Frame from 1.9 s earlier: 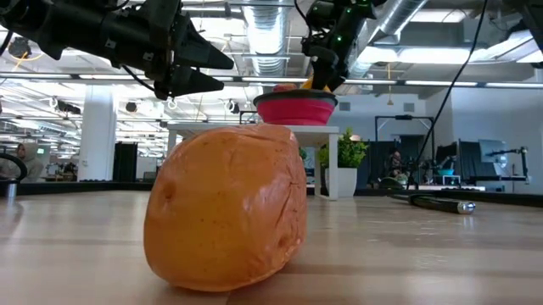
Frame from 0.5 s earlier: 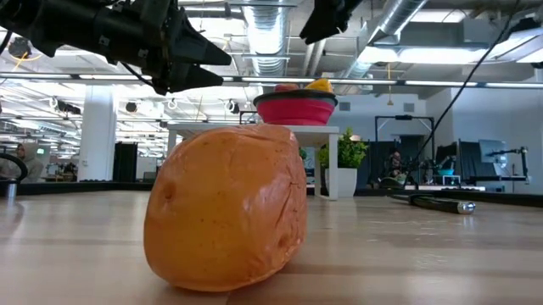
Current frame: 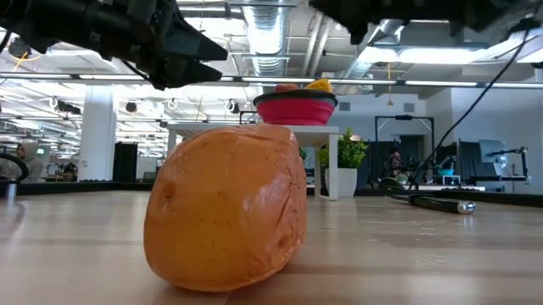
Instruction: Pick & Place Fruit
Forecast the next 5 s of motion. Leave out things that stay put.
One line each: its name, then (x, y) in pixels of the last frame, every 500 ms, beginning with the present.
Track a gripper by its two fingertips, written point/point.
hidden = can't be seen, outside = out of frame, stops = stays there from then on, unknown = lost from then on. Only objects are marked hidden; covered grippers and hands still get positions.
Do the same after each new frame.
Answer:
orange-brown potato: (226, 208) (226, 208) (226, 208) (226, 208) (234, 211) (233, 193) (229, 170) (235, 105) (244, 47) (255, 67) (271, 85)
robot's left gripper: (222, 75)/(228, 56) (217, 60)/(207, 41) (248, 72)/(172, 44) (306, 104)/(141, 109) (308, 203)/(117, 262) (309, 194)/(171, 208) (276, 198)/(256, 205) (233, 65)/(233, 49) (244, 53)/(254, 46) (252, 66)/(264, 58) (259, 88)/(272, 78)
robot's right gripper: outside/(308, 4) (297, 6)/(292, 19) (333, 25)/(317, 53) outside/(379, 15) outside outside outside (300, 66)/(307, 84) (260, 118)/(271, 124) (254, 131)/(264, 136) (252, 138)/(262, 141)

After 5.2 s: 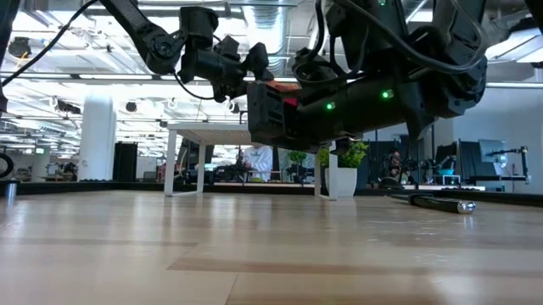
black utensil with silver end: (433, 203) (433, 203) (433, 203) (433, 203) (433, 203) (433, 203) (433, 203) (433, 203) (436, 202) (421, 203) (364, 172)
robot's left gripper: (259, 88)/(273, 78) (266, 87)/(279, 74) (270, 85)/(283, 72) (269, 84)/(285, 70) (260, 52)/(272, 44) (222, 75)/(208, 58) (179, 155)/(166, 140) (204, 161)/(194, 147) (206, 160)/(197, 145) (209, 155)/(200, 139) (212, 149)/(204, 132)
robot's right gripper: (252, 140)/(262, 143) (252, 140)/(262, 143) (252, 140)/(262, 143) (251, 139)/(261, 142) (251, 139)/(261, 142) (248, 146)/(258, 148) (291, 109)/(295, 111) (427, 143)/(443, 147) (441, 212)/(458, 205) (450, 220)/(456, 217) (415, 194)/(416, 197)

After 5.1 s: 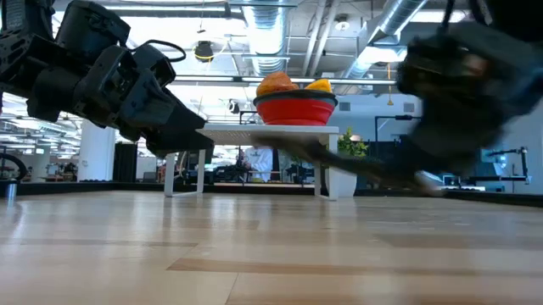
black utensil with silver end: (352, 165) (285, 40) (262, 6) (261, 8) (254, 24) (240, 40) (229, 60) (220, 82) (217, 108) (218, 121) hidden
robot's left gripper: (213, 146)/(205, 129) (248, 78)/(245, 53) (265, 19)/outside (262, 13)/outside (262, 5)/outside (263, 34)/(265, 27) (215, 60)/(218, 55) (211, 94)/(216, 90) (215, 116)/(221, 113) (218, 130)/(225, 127) (215, 133)/(225, 129)
robot's right gripper: (386, 176)/(387, 184) (287, 25)/(286, 37) (257, 5)/(257, 16) (257, 9)/(257, 19) (251, 35)/(252, 44) (245, 75)/(251, 89) (310, 93)/(318, 98) (358, 134)/(363, 136) (349, 157)/(353, 157) (352, 146)/(354, 146) (352, 144)/(355, 144)

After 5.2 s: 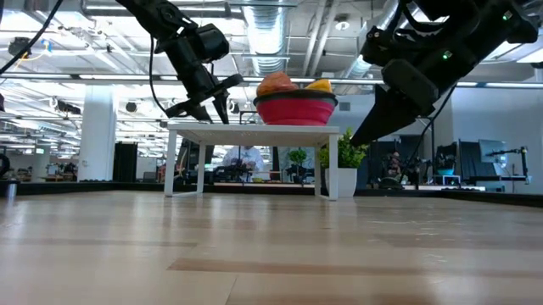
robot's left gripper: (216, 133)/(225, 129) (220, 98)/(227, 93) (189, 82)/(189, 78) (169, 38)/(169, 38) (175, 49)/(175, 49) (176, 53)/(176, 52) (178, 58)/(178, 58) (183, 70)/(183, 70) (166, 49)/(166, 49) (147, 59)/(147, 59) (145, 94)/(145, 94)
robot's right gripper: (352, 144)/(355, 144) (352, 143)/(355, 143) (319, 99)/(320, 105) (359, 59)/(357, 69) (379, 81)/(377, 89) (420, 84)/(413, 93) (455, 65)/(444, 75) (456, 60)/(453, 62) stops

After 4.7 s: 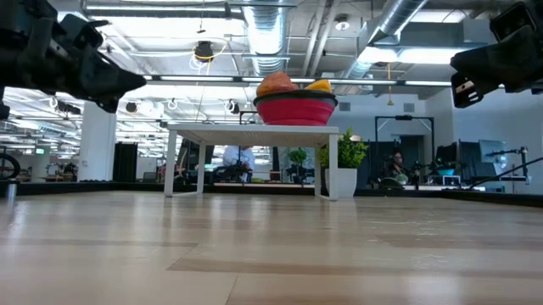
robot's left gripper: (144, 82)/(144, 82) (145, 99)/(145, 99) (124, 59)/(123, 59) (137, 71)/(137, 71) (138, 65)/(137, 65) (138, 63)/(138, 63) stops
robot's right gripper: (456, 61)/(452, 63) (456, 61)/(452, 63) (455, 62)/(452, 64) (455, 61)/(452, 63) (455, 62)/(453, 63) (455, 62)/(453, 63) (463, 58)/(460, 59) (442, 68)/(440, 69) stops

